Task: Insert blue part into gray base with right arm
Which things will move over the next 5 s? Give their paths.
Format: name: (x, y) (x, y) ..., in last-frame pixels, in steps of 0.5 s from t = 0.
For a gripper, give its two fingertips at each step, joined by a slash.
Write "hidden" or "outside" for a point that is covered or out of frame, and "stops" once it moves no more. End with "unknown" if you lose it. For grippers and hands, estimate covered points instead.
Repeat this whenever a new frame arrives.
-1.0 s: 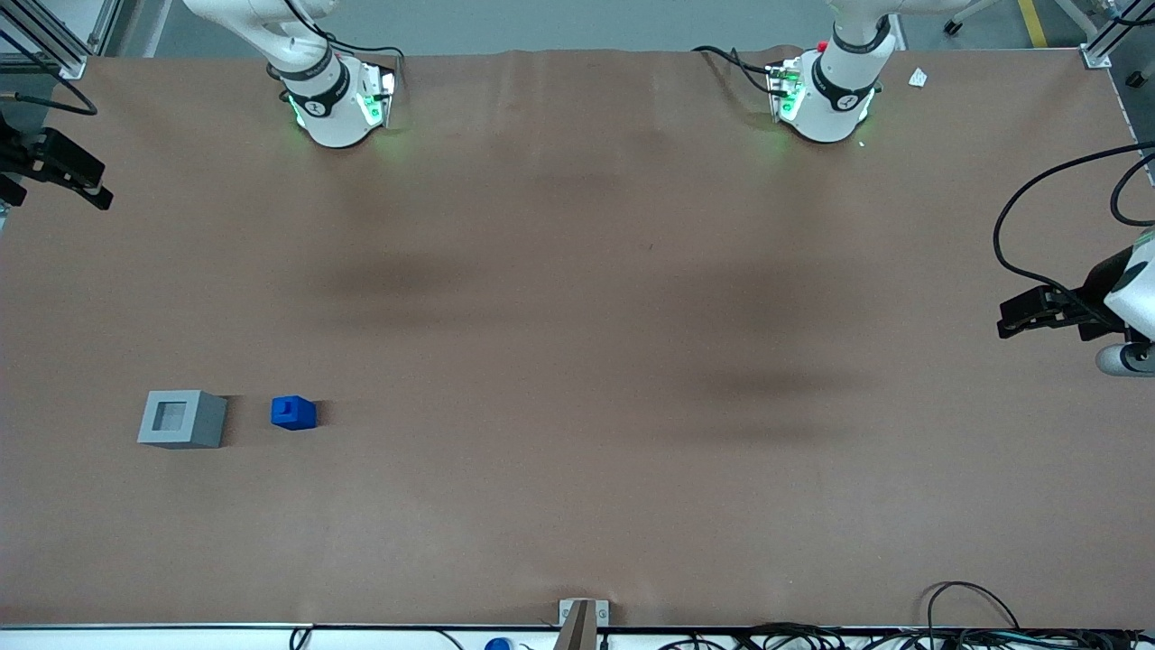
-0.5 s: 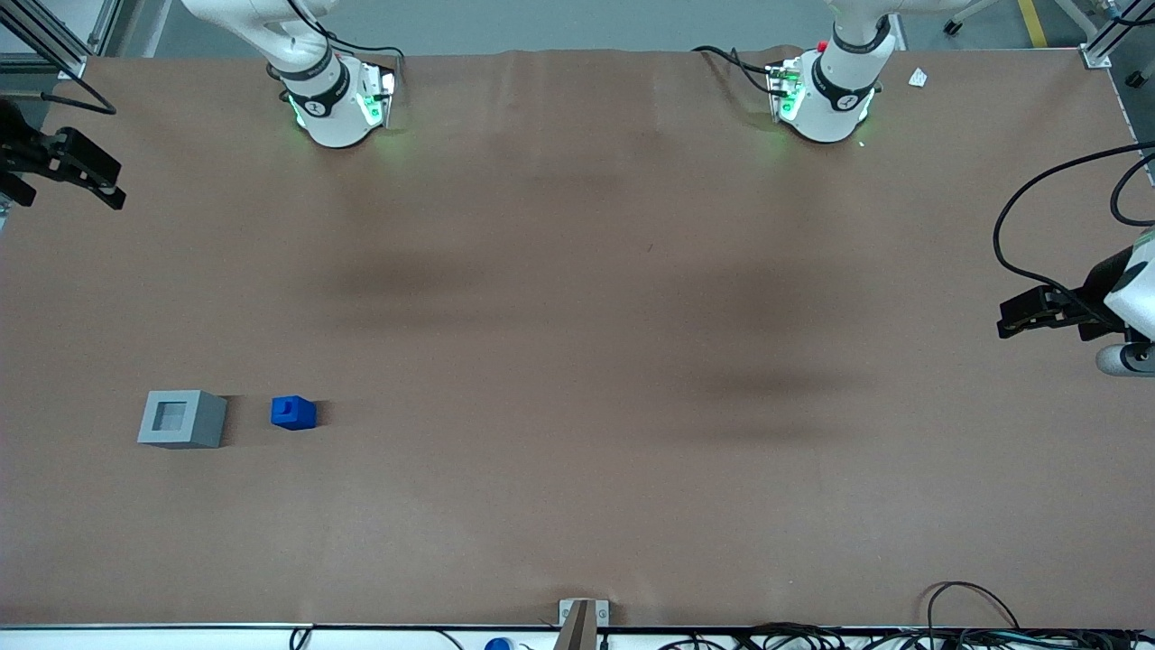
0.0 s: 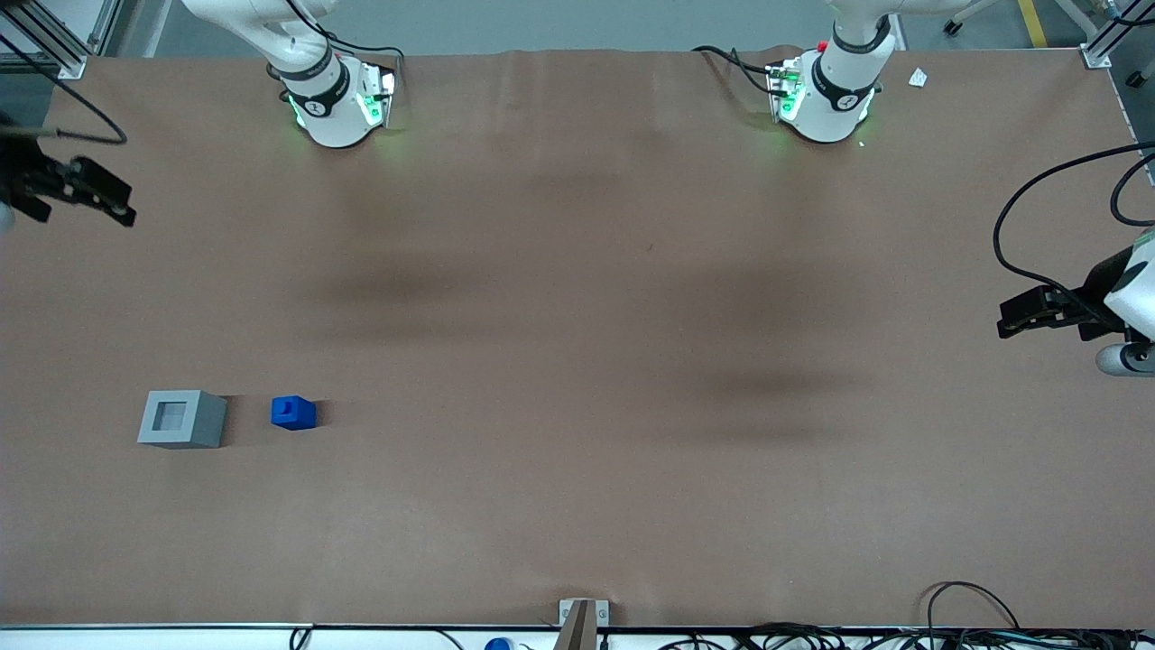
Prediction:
blue part: (294, 413) (294, 413) (294, 413) (294, 413) (294, 413) (290, 413) (262, 408) (234, 404) (188, 402) (159, 405) (158, 411)
gripper: (56, 221)/(133, 224) (140, 332)/(203, 335) (210, 385)/(264, 386) (243, 397)/(293, 398) (268, 414)/(316, 410) (273, 416)/(318, 412) (280, 416)/(305, 414) (241, 408)/(267, 408) (170, 404)/(198, 401) (143, 405)/(171, 402) (142, 417)/(170, 414)

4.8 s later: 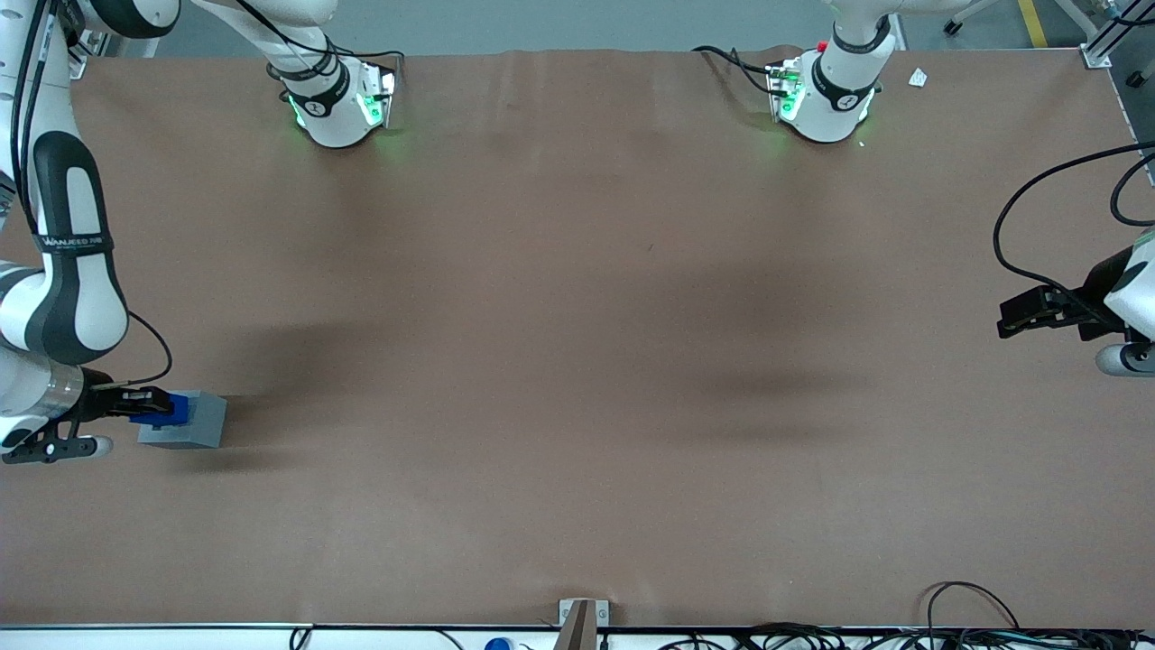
gripper: (144, 413)/(172, 410) (138, 418)/(166, 416) (136, 419)/(163, 418) (136, 418)/(162, 417) (135, 417)/(161, 417) (144, 415)/(170, 416) (146, 416)/(172, 416) (135, 415)/(182, 415) (110, 415)/(160, 415) (39, 336)/(99, 340) (29, 226)/(103, 231)

